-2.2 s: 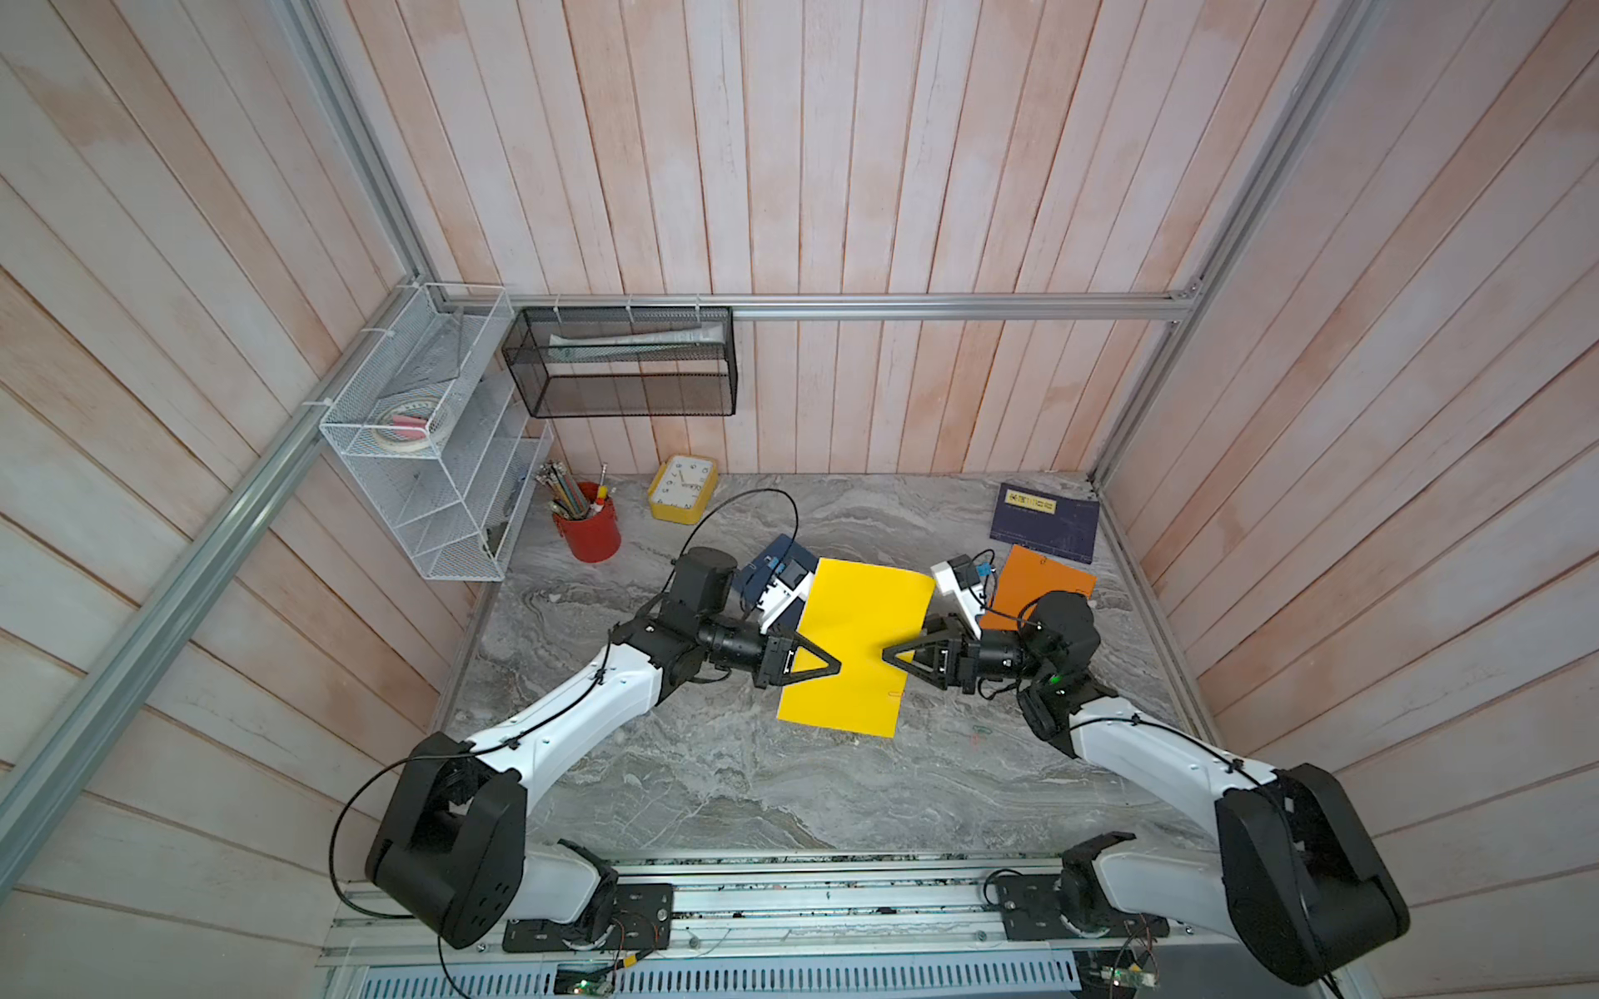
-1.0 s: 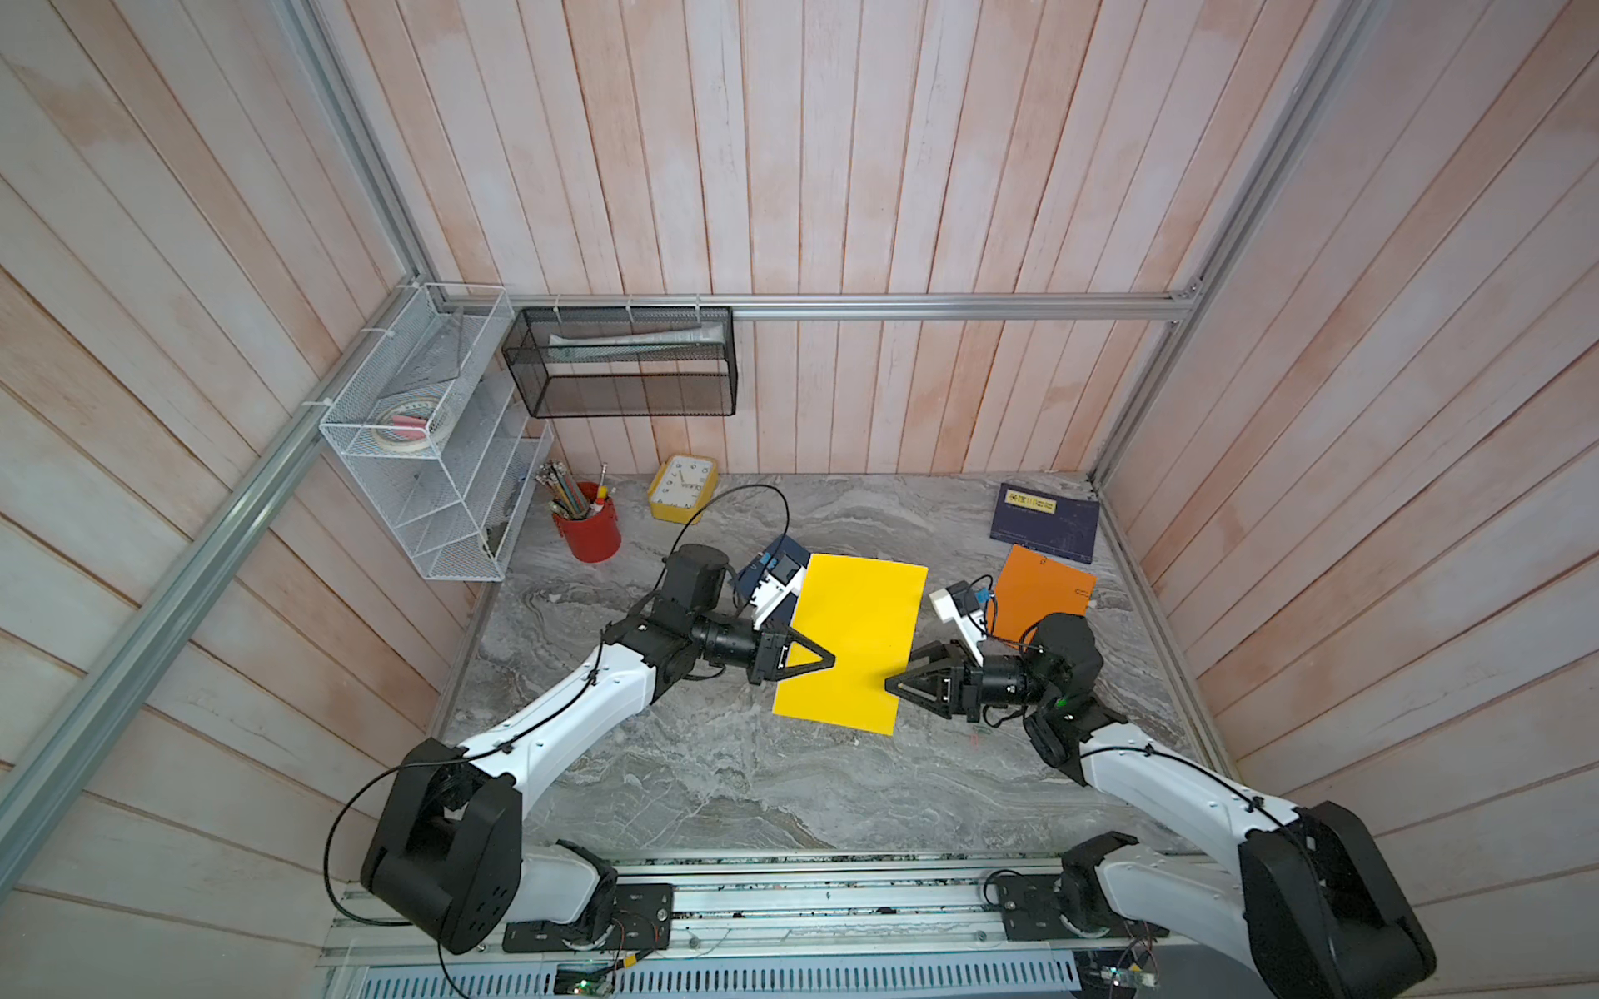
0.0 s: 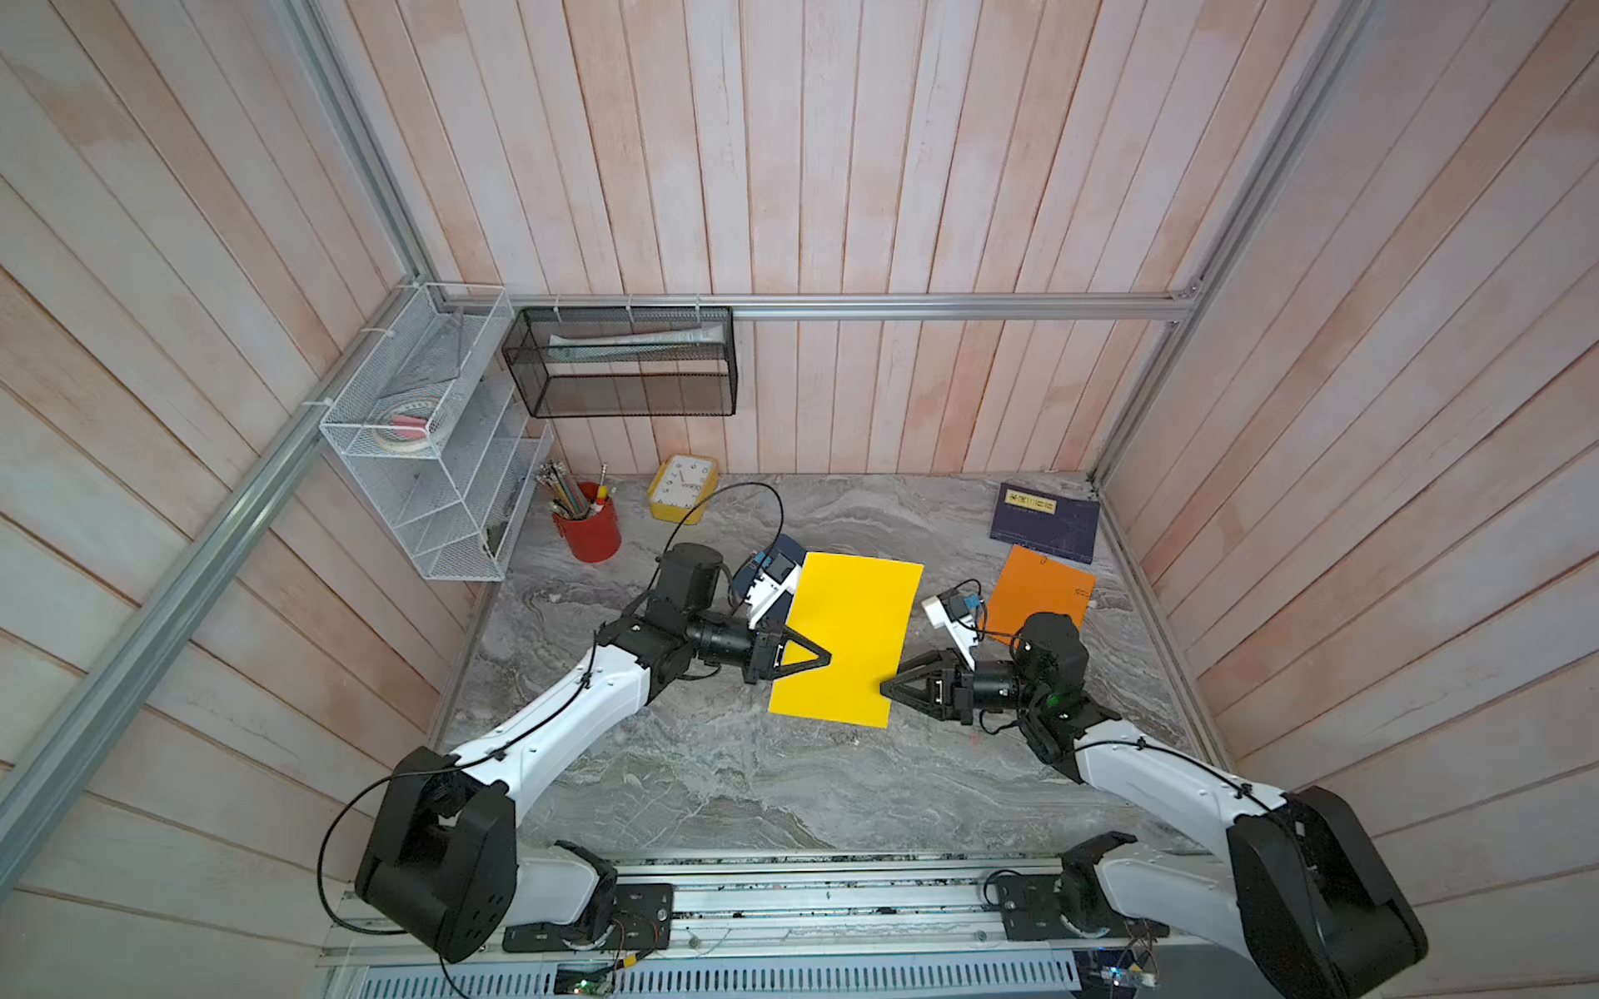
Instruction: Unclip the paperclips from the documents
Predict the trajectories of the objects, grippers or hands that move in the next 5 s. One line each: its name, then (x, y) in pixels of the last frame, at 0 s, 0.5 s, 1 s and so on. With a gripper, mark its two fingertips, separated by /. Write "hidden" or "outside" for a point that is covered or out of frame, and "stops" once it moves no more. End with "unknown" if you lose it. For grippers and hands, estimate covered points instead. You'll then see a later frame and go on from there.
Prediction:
robot's right gripper: (972, 724)/(973, 724) (979, 729)/(986, 734) (977, 728)/(988, 735) (955, 707)/(973, 716) (926, 667)/(942, 661) (908, 665)/(917, 645) (886, 657)/(888, 633) (871, 649)/(869, 639) (869, 647)/(869, 646) (871, 644)/(871, 644) (887, 624)/(887, 624)

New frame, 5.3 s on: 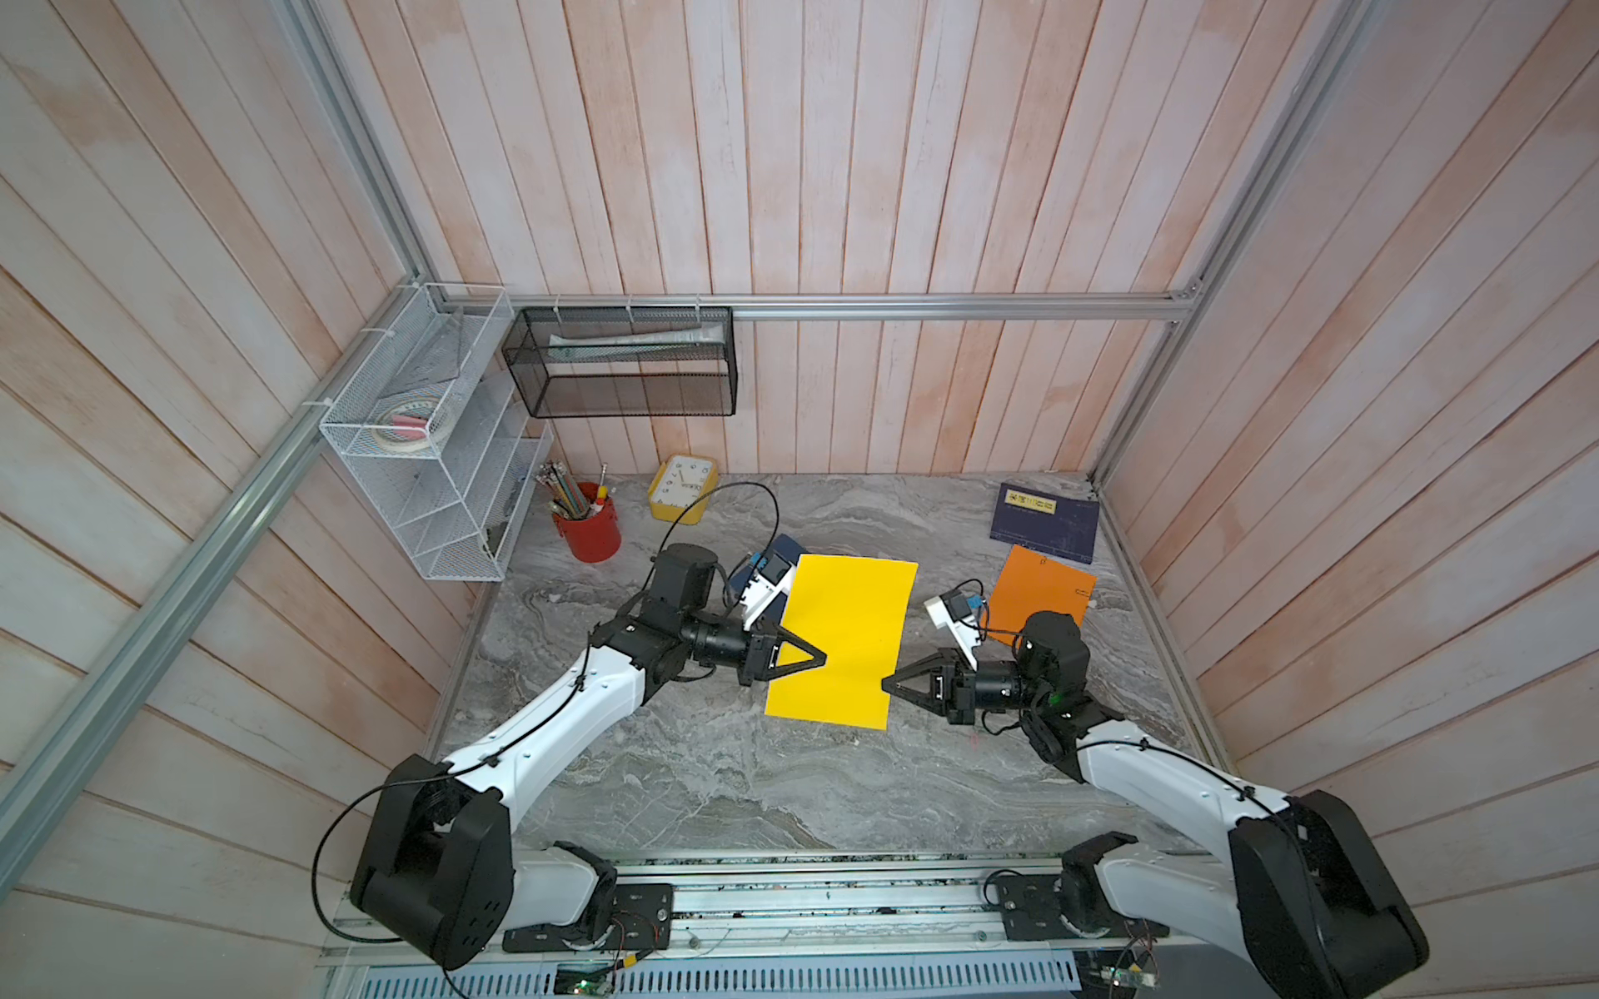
small pink paperclip: (884, 684) (884, 684) (884, 684) (887, 683) (890, 683) (895, 682) (909, 682) (926, 690) (950, 710) (956, 722) (959, 730)
robot's right gripper: (885, 623)/(885, 622) (887, 618)/(887, 617) (888, 621)/(887, 617) (884, 677)/(879, 664) (885, 686)/(882, 675) stops

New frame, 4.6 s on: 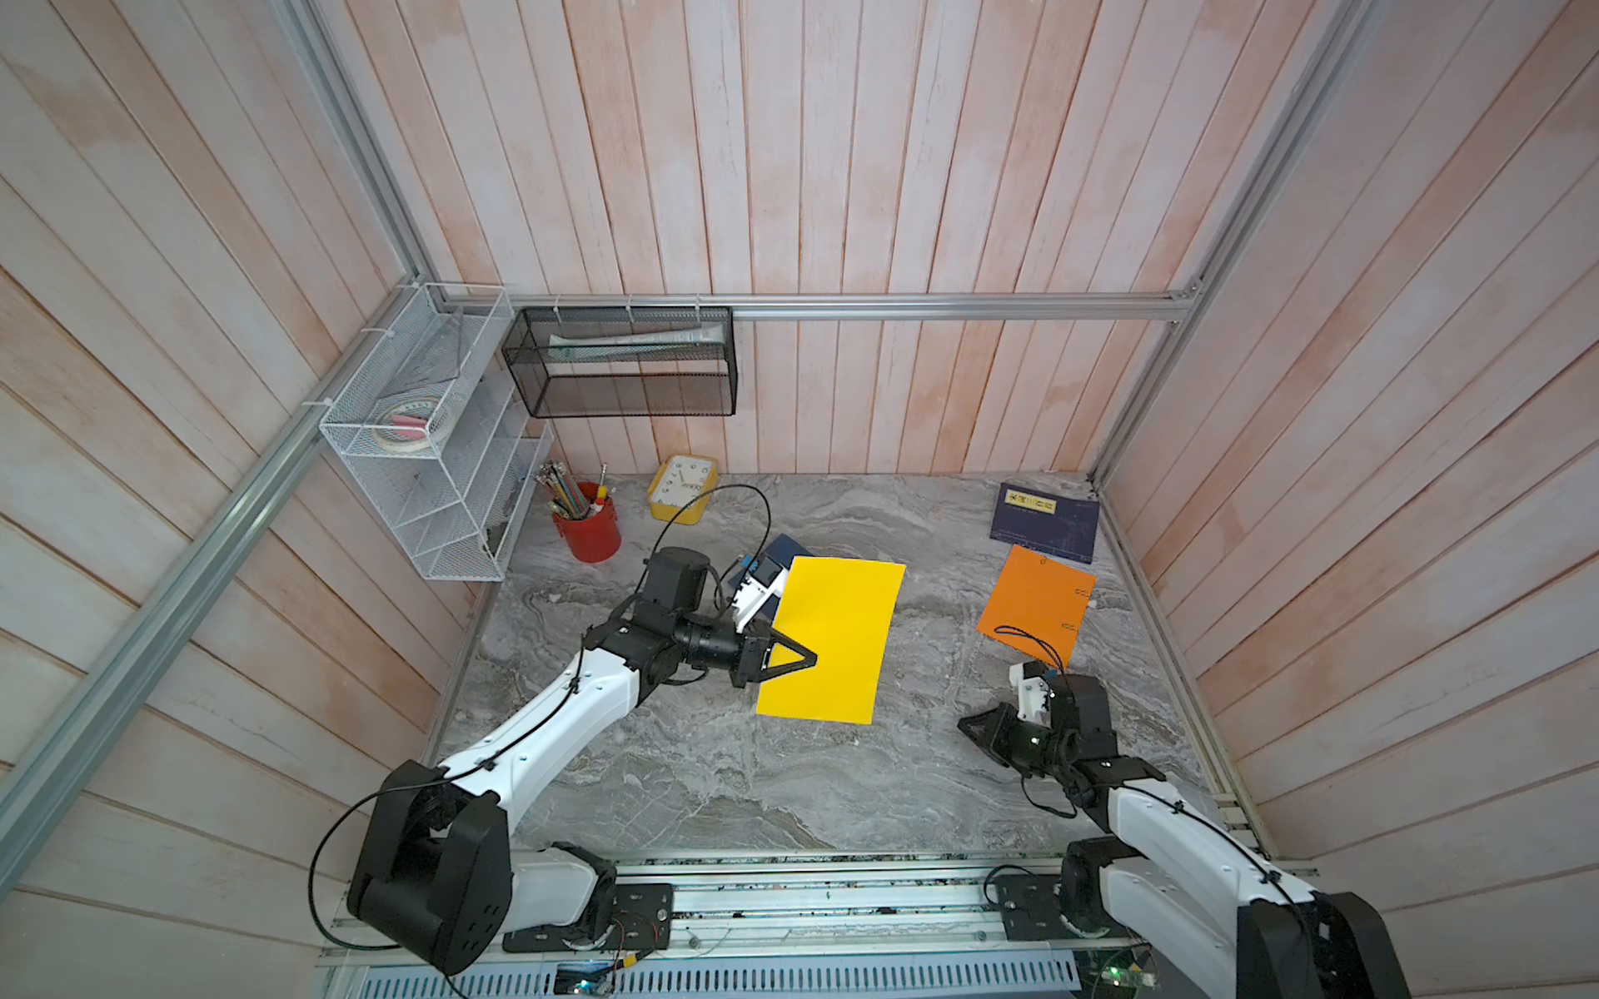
yellow paper document: (830, 639) (830, 639) (827, 639) (827, 642) (817, 639) (795, 626) (772, 624) (731, 627) (686, 635) (669, 637) (661, 642)
robot's left gripper: (826, 661)/(826, 661) (826, 661)/(826, 661) (821, 659)/(821, 659) (820, 660)/(820, 660) (816, 657)/(816, 657) (815, 656)/(815, 657) (815, 657)/(815, 658) (814, 660)/(814, 661) (813, 661)/(813, 661) (800, 654)/(800, 654) (741, 644)/(742, 644)
robot's right gripper: (881, 684)/(881, 683) (882, 684)/(882, 683) (885, 682)/(885, 681) (887, 683)/(887, 682) (893, 680)/(893, 679) (925, 685)/(926, 685) (959, 715)/(960, 717) (963, 731)/(967, 734) (965, 731)/(974, 739) (958, 700)/(981, 714) (940, 682)/(971, 694)

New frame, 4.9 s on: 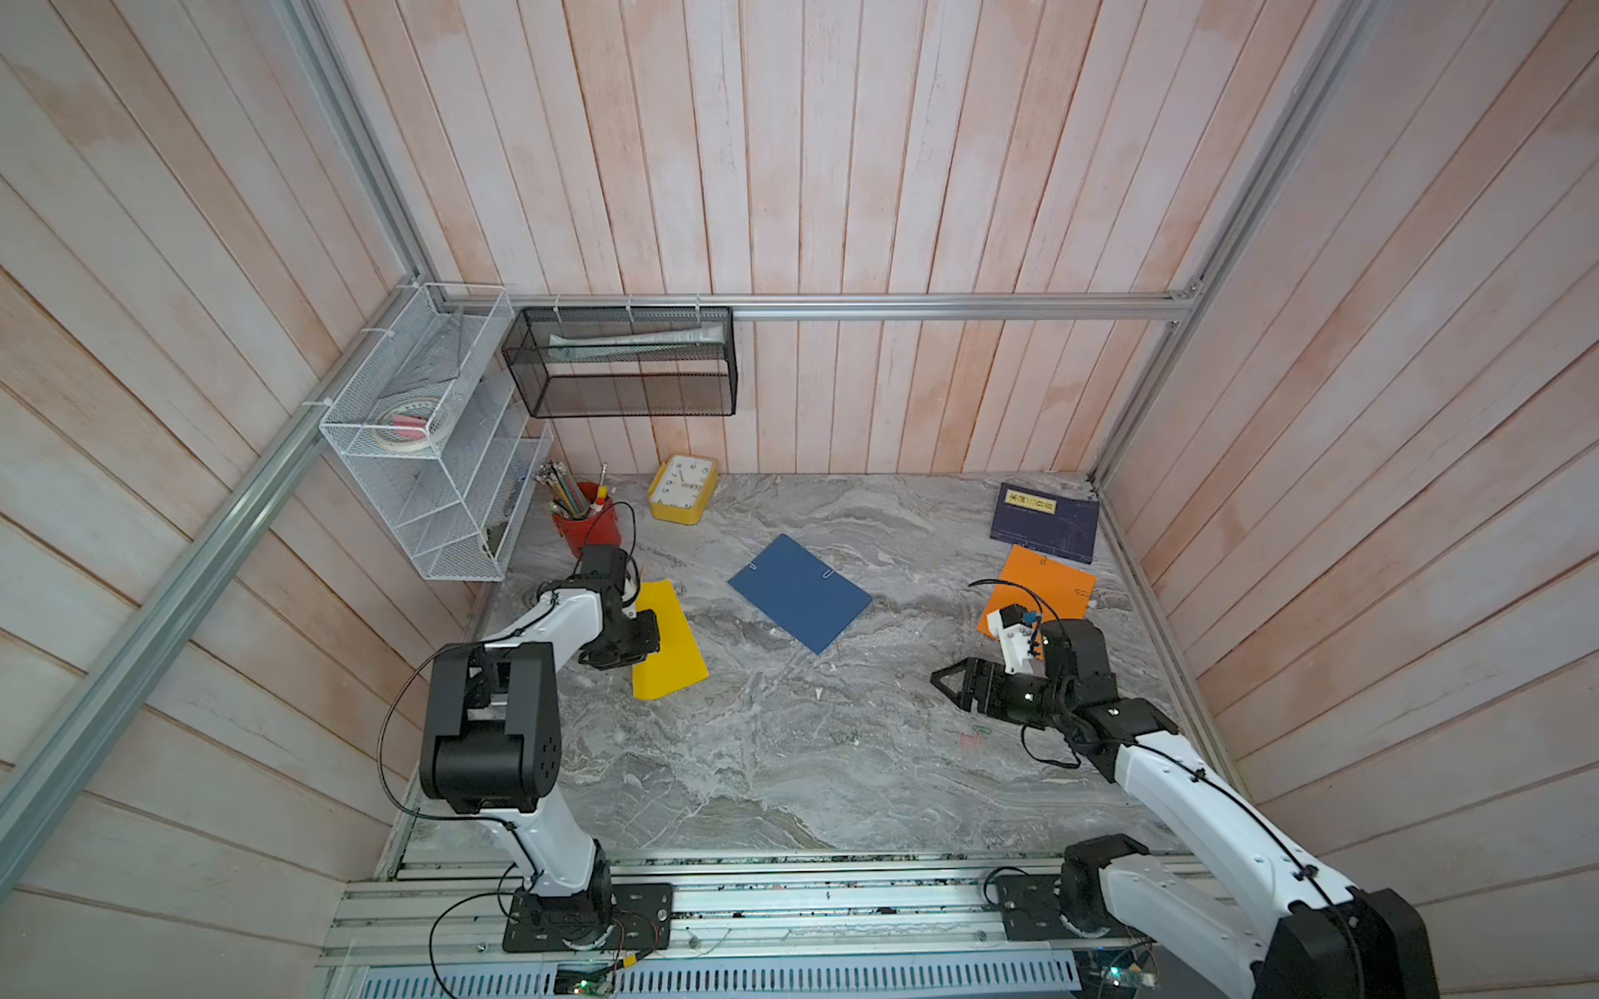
blue paper document: (799, 592) (799, 592) (799, 592) (799, 592) (799, 592) (799, 592) (799, 592) (799, 592) (802, 601) (811, 641) (822, 697)
robot's left gripper: (758, 643)/(758, 643) (692, 646)/(692, 646) (647, 652)/(648, 652) (612, 665)/(634, 659) (582, 653)/(620, 643) (676, 627)/(713, 625) (777, 595)/(812, 600) (804, 591)/(837, 598) (808, 606)/(839, 615) (809, 660)/(838, 672) (820, 704)/(853, 720)

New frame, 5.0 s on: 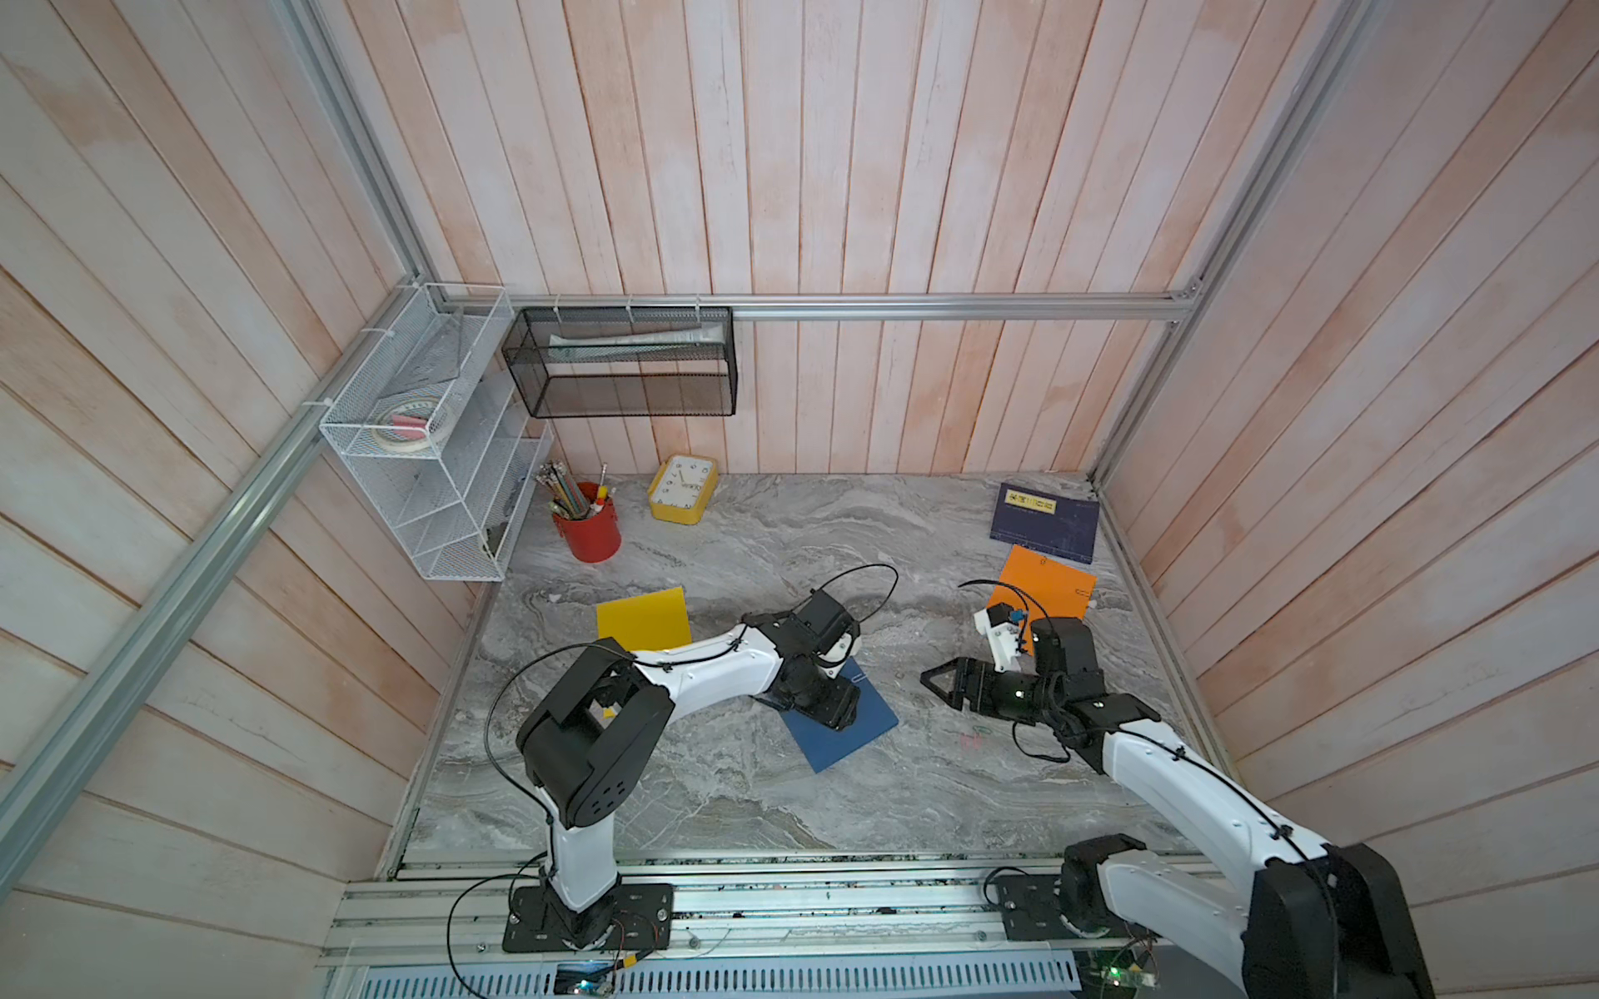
robot's left gripper: (820, 704)/(853, 720) (774, 692)/(812, 697) (759, 694)/(796, 691) (765, 684)/(802, 681) (778, 670)/(813, 669) (773, 663)/(807, 662) (770, 653)/(801, 651) (776, 657)/(807, 654) stops
robot's right gripper: (924, 677)/(954, 685) (901, 698)/(932, 702) (875, 706)/(906, 706) (864, 709)/(895, 707) (858, 722)/(887, 721) (871, 684)/(899, 687) (868, 667)/(894, 670) (857, 670)/(883, 671) (851, 667)/(877, 669) stops

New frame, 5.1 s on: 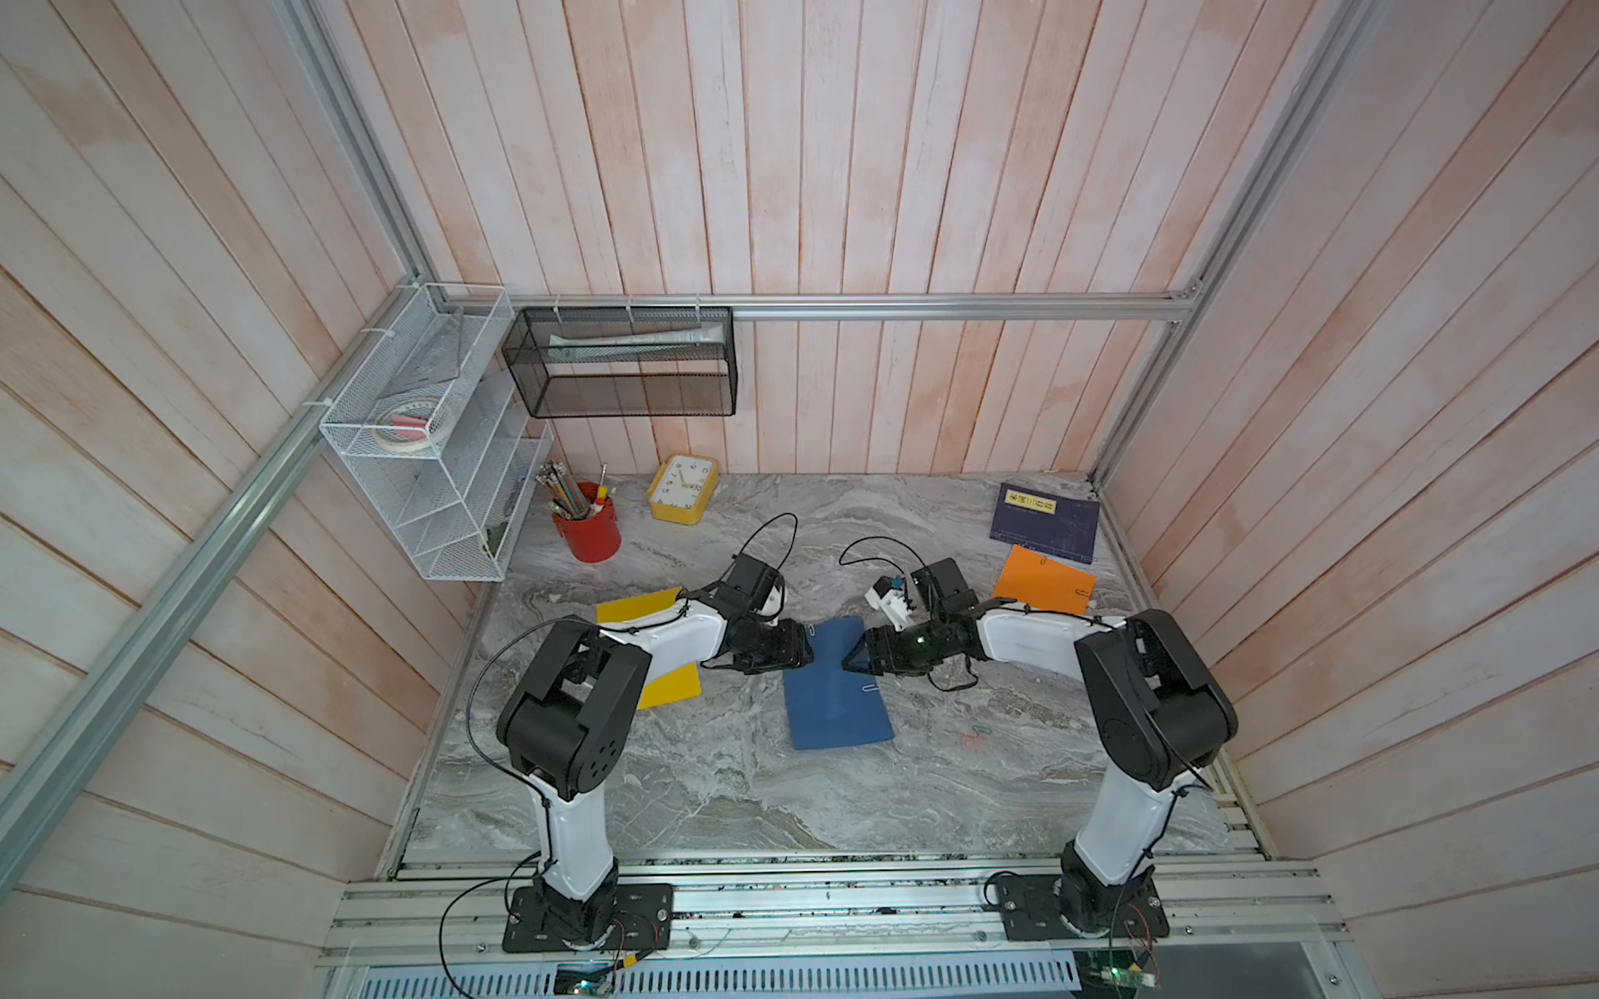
robot's left gripper: (782, 663)/(812, 659) (771, 677)/(802, 672) (784, 702)/(815, 696) (790, 700)/(820, 694) (792, 700)/(822, 694) (795, 700)/(824, 694) (794, 700)/(823, 693) (777, 657)/(807, 650) (788, 631)/(815, 624) (800, 617)/(823, 612) (805, 618)/(821, 615)
robot's right gripper: (844, 666)/(872, 667) (855, 685)/(884, 686) (848, 705)/(876, 706) (841, 704)/(868, 706) (830, 699)/(858, 703) (831, 700)/(851, 703) (841, 708)/(852, 710) (854, 687)/(861, 689) (855, 691)/(859, 693) stops

